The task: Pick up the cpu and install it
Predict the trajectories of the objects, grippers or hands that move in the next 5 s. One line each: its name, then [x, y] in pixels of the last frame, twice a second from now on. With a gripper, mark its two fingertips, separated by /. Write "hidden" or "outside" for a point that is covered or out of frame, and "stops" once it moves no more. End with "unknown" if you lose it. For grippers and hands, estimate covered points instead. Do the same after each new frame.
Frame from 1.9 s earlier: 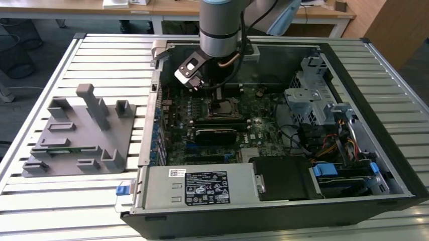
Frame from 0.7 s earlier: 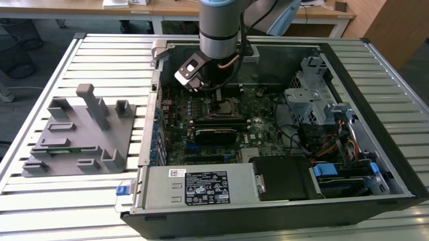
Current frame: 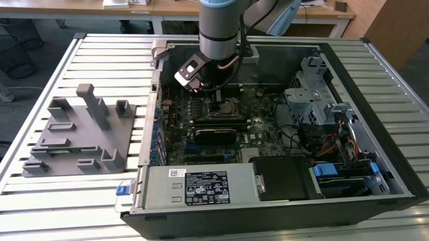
gripper: [214, 111]/[214, 111] [213, 112]/[213, 112] [213, 112]/[213, 112] [214, 111]/[213, 111] [214, 110]/[214, 109] [214, 109]/[214, 108] [217, 108]/[217, 108] [219, 108]/[219, 108] stops

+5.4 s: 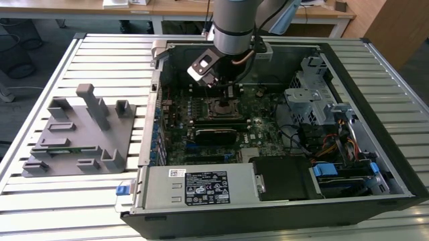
gripper: [223, 108]/[223, 108] [223, 107]/[223, 107] [223, 106]/[223, 106] [223, 105]/[223, 105] [223, 104]/[223, 104] [223, 103]/[223, 103] [223, 102]/[223, 101] [224, 100]/[224, 100] [224, 98]/[224, 98] [224, 96]/[224, 96] [224, 93]/[224, 93]

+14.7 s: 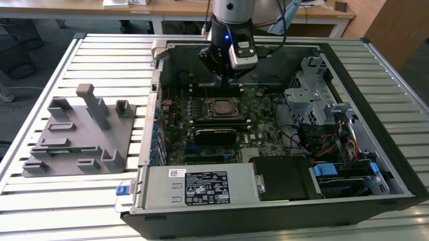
gripper: [223, 91]/[223, 91] [219, 91]/[219, 91] [216, 91]/[216, 91] stops

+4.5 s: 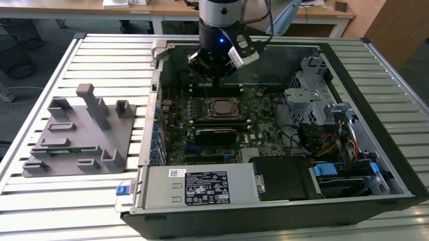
gripper: [214, 90]/[214, 90] [214, 90]/[213, 90] [213, 90]/[213, 90] [208, 90]/[208, 90] [204, 91]/[204, 91] [202, 91]/[202, 91] [200, 90]/[200, 90] stops

